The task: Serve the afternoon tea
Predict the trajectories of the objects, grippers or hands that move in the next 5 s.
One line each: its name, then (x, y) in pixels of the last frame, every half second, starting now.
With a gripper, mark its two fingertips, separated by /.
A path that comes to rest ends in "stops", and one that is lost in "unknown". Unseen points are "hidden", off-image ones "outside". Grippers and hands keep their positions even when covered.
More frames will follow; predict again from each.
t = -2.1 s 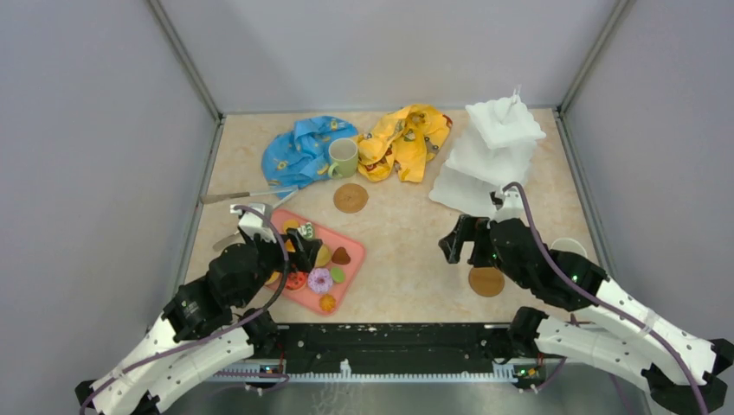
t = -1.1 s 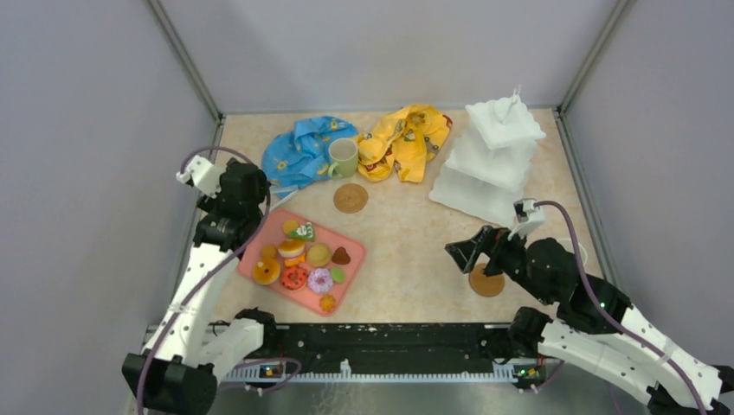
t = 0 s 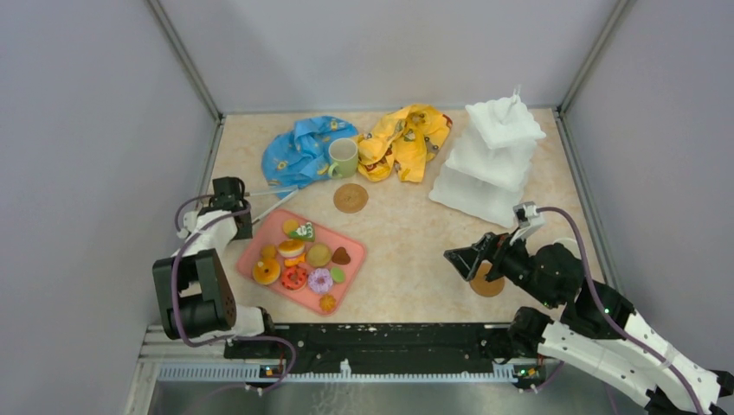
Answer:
metal serving tongs: (250, 206) (250, 204) (250, 195) (271, 184) (358, 221) (414, 256) (424, 251) stops
robot's left gripper: (244, 232)/(243, 220) (244, 228)/(243, 224) (231, 219)/(231, 219) (235, 193)/(235, 193) (329, 219)/(329, 219) (384, 257)/(384, 257) (394, 255)/(398, 249) (376, 228)/(400, 205) (313, 208)/(347, 209) (306, 220)/(337, 238) (277, 218)/(310, 231)
robot's right gripper: (445, 250)/(470, 244) (445, 246)/(470, 240) (445, 246)/(470, 240) (457, 248)/(484, 245) (469, 242)/(497, 245) (475, 241)/(501, 248) (473, 241)/(498, 247) (464, 240)/(491, 242) (432, 235)/(465, 225) (416, 259)/(442, 238) (418, 265)/(441, 242)

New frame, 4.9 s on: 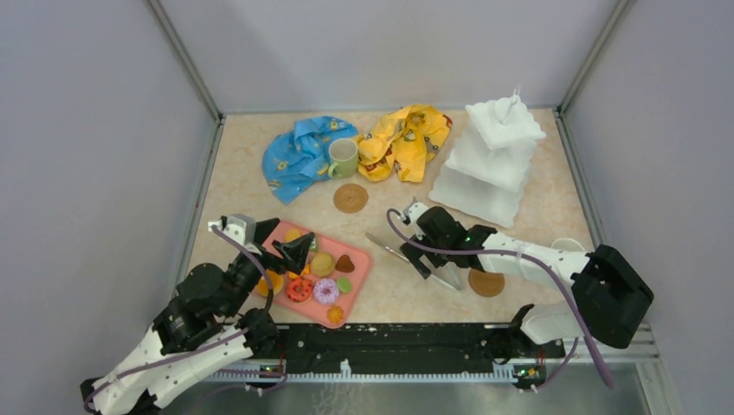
robot's right gripper: (419, 264)/(442, 242) (416, 263)/(438, 241) (421, 261)/(444, 239) (423, 259)/(448, 240) (423, 256)/(438, 244) (412, 259)/(426, 248) (409, 254)/(423, 246) (407, 262)/(419, 255) (404, 270)/(425, 258) (405, 276)/(433, 262) (408, 274)/(433, 261)

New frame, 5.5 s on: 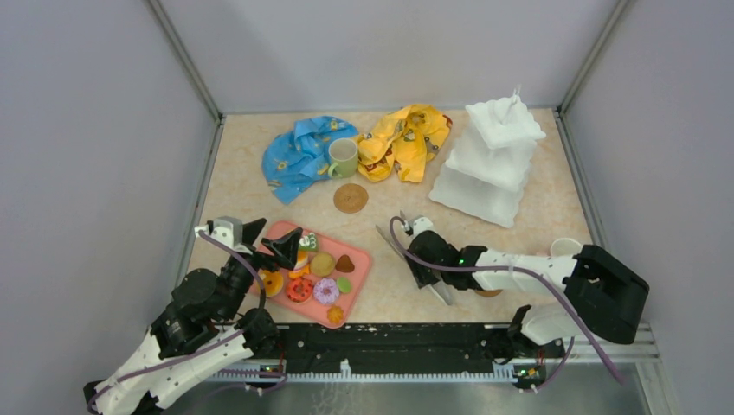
metal serving tongs: (417, 260) (414, 244) (412, 245) (405, 251) (399, 260) (398, 263) (400, 260) (389, 258) (373, 272) (369, 272) (365, 272)
robot's left gripper: (267, 218)/(301, 227) (266, 218)/(301, 227) (266, 218)/(301, 227) (272, 218)/(306, 226) (306, 220)/(337, 232) (344, 229)/(368, 242) (330, 223)/(360, 238) (265, 214)/(301, 221) (236, 220)/(271, 219) stops
robot's right gripper: (416, 273)/(430, 266) (411, 252)/(424, 245) (410, 255)/(423, 246) (402, 260)/(412, 251) (402, 276)/(412, 266) (398, 265)/(408, 255) (405, 266)/(415, 257) (393, 268)/(402, 259) (376, 281)/(383, 270) (370, 281)/(377, 269) (368, 283)/(377, 270)

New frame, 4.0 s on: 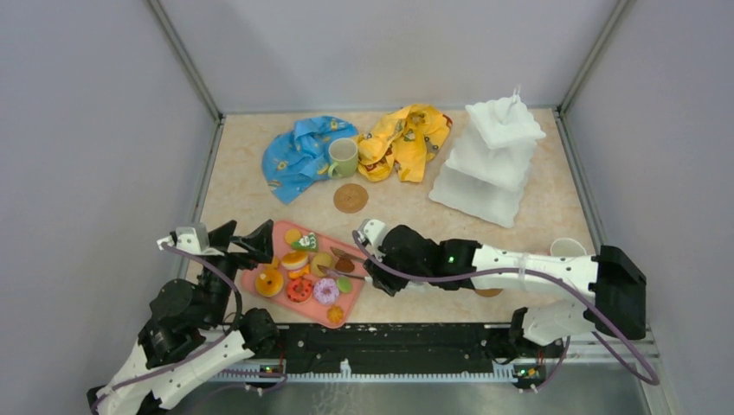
metal serving tongs: (373, 273) (368, 272) (365, 272) (367, 262) (369, 257) (367, 269) (370, 273) (367, 274) (365, 270) (367, 263) (402, 216)
round golden pastry: (322, 265) (323, 263) (323, 261) (328, 263) (331, 265) (331, 265) (331, 265) (331, 264) (332, 259) (329, 249) (367, 190)
robot's left gripper: (236, 220)/(271, 219) (237, 220)/(272, 220) (237, 220)/(272, 220) (237, 220)/(273, 220) (251, 220)/(285, 222) stops
robot's right gripper: (375, 281)/(383, 270) (370, 281)/(377, 269) (368, 283)/(377, 270) (366, 278)/(375, 266) (371, 266)/(381, 255) (368, 281)/(377, 270) (369, 284)/(379, 271) (370, 286)/(380, 272) (369, 282)/(378, 270) (367, 275)/(377, 264) (394, 229)/(407, 220)

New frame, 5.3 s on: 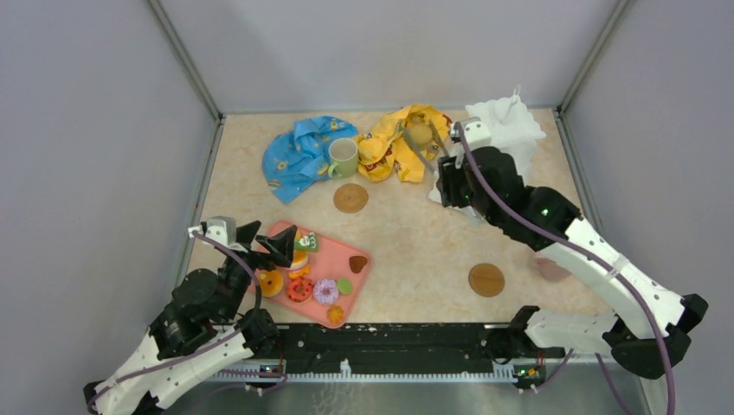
metal serving tongs: (445, 169) (496, 140) (477, 176) (457, 212) (459, 213) (460, 209) (455, 210) (441, 224) (410, 260) (391, 284) (392, 284)
round golden pastry: (421, 134) (480, 98) (460, 140) (439, 183) (442, 183) (447, 180) (449, 185) stops
robot's right gripper: (441, 181)/(457, 177) (488, 149)/(506, 148) (463, 170)/(479, 167) (447, 226)/(461, 225) (453, 213)/(467, 213) (457, 215)/(471, 215) (459, 217)/(476, 217) (423, 232)/(437, 225) (391, 279)/(401, 264) (398, 300)/(404, 280) (399, 294)/(401, 274)

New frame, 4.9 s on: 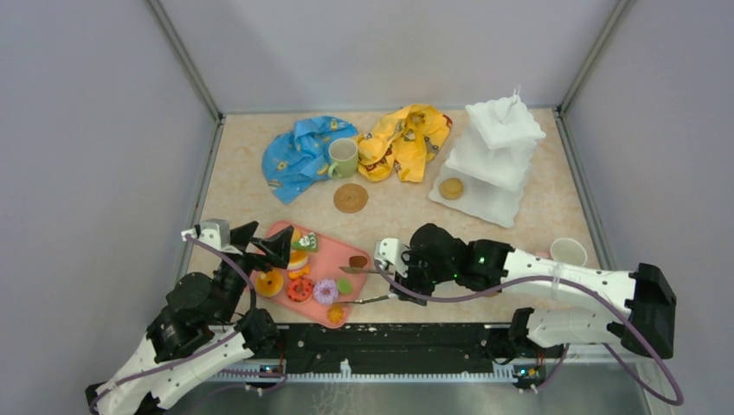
metal serving tongs: (393, 284) (388, 284) (387, 282) (389, 279) (387, 280) (385, 274) (385, 274) (384, 274) (383, 273) (382, 270) (386, 253)
robot's right gripper: (399, 295)/(402, 275) (401, 293)/(402, 275) (399, 289)/(400, 274) (397, 284)/(399, 269) (401, 286)/(402, 272) (398, 281)/(399, 266) (397, 281)/(397, 268) (394, 276)/(395, 263) (392, 279)/(394, 266) (393, 280)/(395, 268) (391, 261)/(395, 248)

